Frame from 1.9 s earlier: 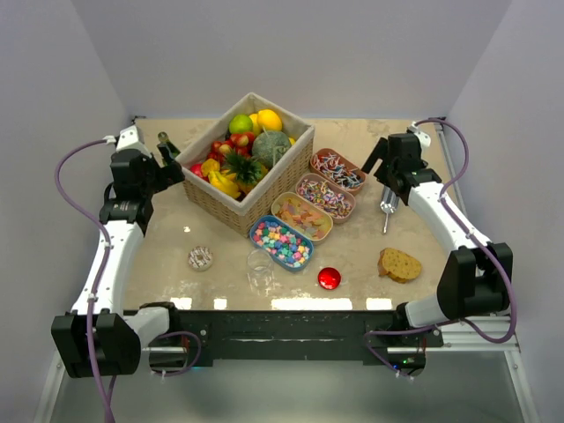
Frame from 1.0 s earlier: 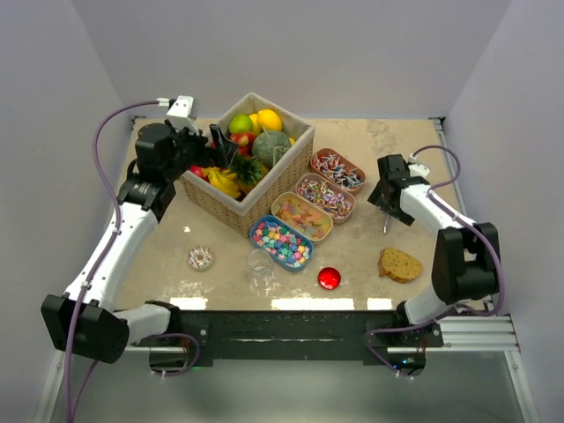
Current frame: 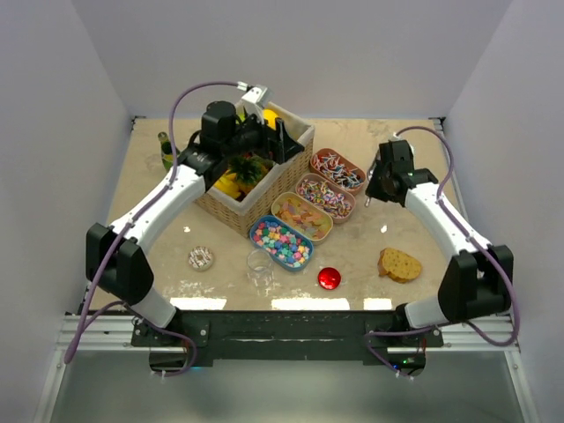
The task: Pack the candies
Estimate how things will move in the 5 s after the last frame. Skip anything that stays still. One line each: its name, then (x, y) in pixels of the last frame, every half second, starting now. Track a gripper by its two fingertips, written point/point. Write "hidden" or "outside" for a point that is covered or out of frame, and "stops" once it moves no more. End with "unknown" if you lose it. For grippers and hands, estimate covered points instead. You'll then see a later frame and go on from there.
metal scoop: (374, 175) (341, 180) (321, 185) (323, 193) (321, 196) (319, 153) (312, 125) (304, 108) (306, 108) (311, 116) (309, 118)
robot's left gripper: (282, 137)/(303, 148) (298, 142)/(317, 151) (307, 153)/(321, 160) (314, 173)/(319, 178) (315, 181)/(315, 181) (307, 146)/(307, 146) (282, 110)/(282, 110) (284, 114)/(284, 114) (287, 114)/(287, 114) (291, 121)/(291, 121) (289, 125)/(289, 125)
robot's right gripper: (369, 193)/(370, 194) (335, 202)/(335, 202) (329, 211)/(330, 211) (335, 218)/(336, 217) (337, 221)/(344, 218) (348, 158)/(382, 166) (355, 100)/(380, 120) (332, 90)/(348, 102) (323, 100)/(329, 103) (322, 96)/(330, 102) (321, 102)/(330, 109)

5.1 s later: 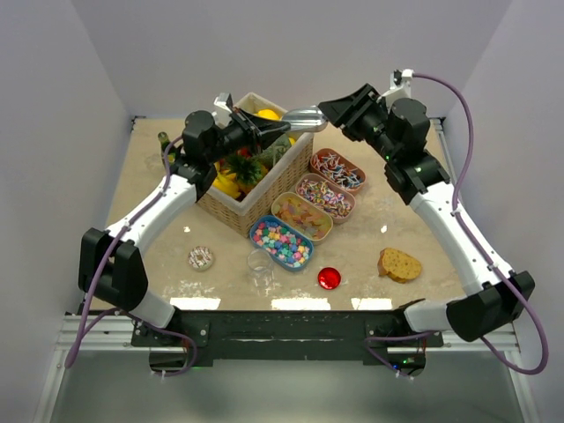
metal scoop: (308, 119) (308, 120) (308, 123) (328, 134) (344, 174) (337, 197) (329, 208) (323, 217) (318, 223) (317, 222) (323, 215)
robot's left gripper: (289, 125)/(289, 125) (288, 126)/(288, 125) (287, 130)/(287, 130) (283, 142)/(287, 120) (267, 149)/(284, 140) (255, 151)/(275, 149) (239, 148)/(263, 145) (240, 150)/(263, 145) (243, 153)/(265, 147) (249, 154)/(271, 149) (256, 163)/(278, 160)
robot's right gripper: (321, 104)/(330, 111) (324, 105)/(330, 110) (325, 104)/(327, 106) (334, 112)/(337, 115) (355, 157)/(359, 159) (335, 184)/(339, 185) (338, 192)/(342, 192) (331, 205)/(335, 206) (327, 211)/(331, 212) (329, 213)/(332, 215) (338, 206)/(342, 208)

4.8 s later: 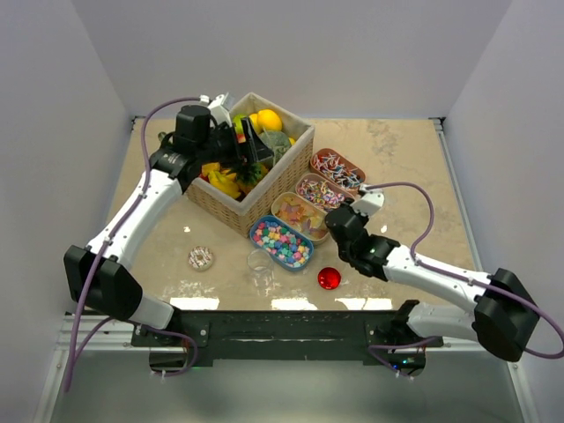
metal scoop: (319, 222) (332, 198) (334, 184) (333, 173) (328, 162) (288, 142) (270, 153) (273, 178) (279, 191) (282, 193) (285, 194)
robot's left gripper: (252, 157)/(273, 153) (275, 166)/(295, 166) (307, 167)/(319, 169) (321, 174)/(323, 176) (309, 152)/(309, 152) (269, 138)/(269, 138) (253, 153)/(253, 153) (253, 183)/(253, 183) (262, 193)/(262, 192) stops
robot's right gripper: (336, 210)/(340, 211) (342, 186)/(346, 187) (353, 169)/(357, 170) (351, 165)/(355, 166) (337, 163)/(358, 168) (312, 170)/(342, 169) (299, 176)/(320, 153) (304, 203)/(319, 178) (307, 202)/(319, 182) (306, 208)/(313, 195) (300, 207)/(301, 205)

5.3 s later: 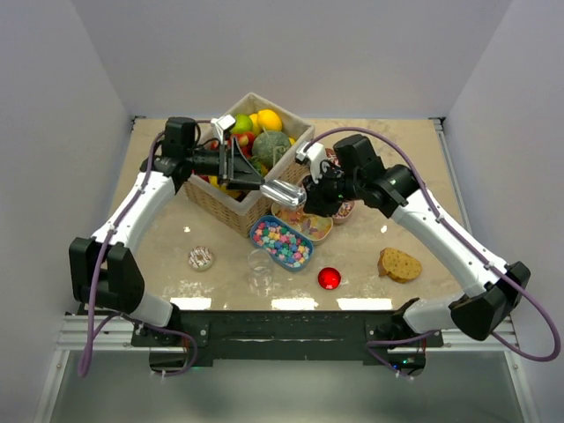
metal scoop: (286, 194) (302, 214) (319, 224) (319, 226) (314, 225) (308, 221) (302, 217) (299, 215) (297, 213) (295, 210) (295, 206)
robot's left gripper: (259, 187)/(264, 180) (237, 156)/(251, 153) (227, 159)/(245, 156) (227, 158)/(245, 155) (225, 152)/(243, 150) (222, 152)/(242, 150) (220, 162)/(239, 159) (218, 162)/(237, 160) (216, 162)/(236, 159) (215, 162)/(236, 158) (212, 161)/(237, 154)
robot's right gripper: (305, 209)/(307, 207) (318, 226)/(320, 225) (334, 235)/(336, 234) (332, 234)/(333, 233) (333, 232)/(335, 231) (336, 235)/(337, 233) (327, 229)/(328, 227) (317, 223)/(318, 222) (315, 225)/(317, 223) (320, 230)/(322, 228) (322, 225)/(324, 223)

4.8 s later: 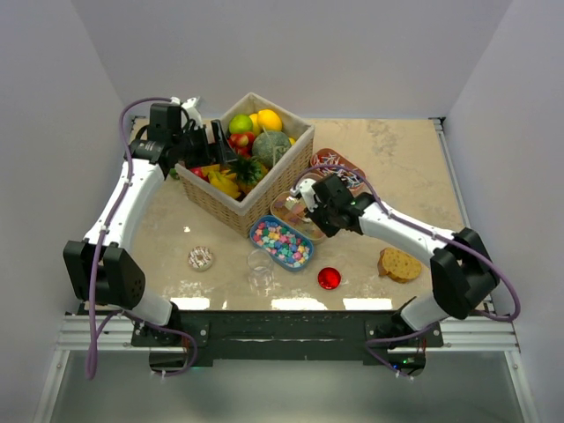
metal scoop: (295, 207) (293, 205) (286, 234) (278, 262) (275, 268) (274, 268) (273, 267) (272, 274) (273, 273) (268, 266) (259, 259)
clear glass jar: (260, 270) (260, 270) (260, 270) (260, 270) (260, 270) (260, 270) (261, 270) (260, 274) (258, 274) (252, 270) (244, 265)
robot's left gripper: (213, 161)/(236, 157) (208, 156)/(234, 149) (207, 170)/(233, 163) (206, 183)/(232, 176) (206, 187)/(232, 181) (206, 195)/(231, 189) (204, 201)/(230, 195) (205, 204)/(230, 198) (204, 204)/(230, 198) (209, 215)/(233, 211) (214, 228)/(238, 223)
robot's right gripper: (322, 228)/(324, 227) (316, 230)/(317, 228) (299, 265)/(300, 263) (307, 290)/(309, 288) (308, 292)/(310, 290) (304, 288)/(306, 286) (300, 283)/(302, 281) (300, 293)/(302, 291) (301, 289)/(303, 287) (292, 285)/(294, 284) (282, 278)/(284, 277)

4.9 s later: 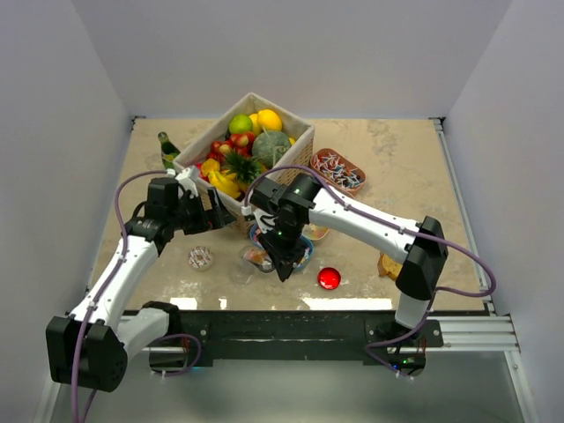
metal scoop: (260, 259) (257, 259) (260, 259) (260, 259) (258, 265) (260, 263) (271, 240) (278, 226) (280, 223) (284, 224) (289, 225)
robot's left gripper: (211, 224)/(235, 219) (216, 231)/(240, 225) (214, 230)/(238, 224) (211, 228)/(237, 222) (210, 226)/(236, 219) (209, 224)/(235, 218) (212, 210)/(237, 205) (245, 203)/(266, 204) (264, 203)/(272, 206) (271, 223)/(271, 223) (278, 215)/(278, 215)
robot's right gripper: (283, 279)/(285, 277) (281, 279)/(283, 278) (282, 279)/(284, 278) (282, 279)/(284, 278) (279, 286)/(281, 285) (280, 284)/(282, 283) (296, 266)/(298, 264) (305, 240)/(307, 238) (302, 245)/(304, 243) (304, 255)/(305, 253) (307, 249)/(317, 236)

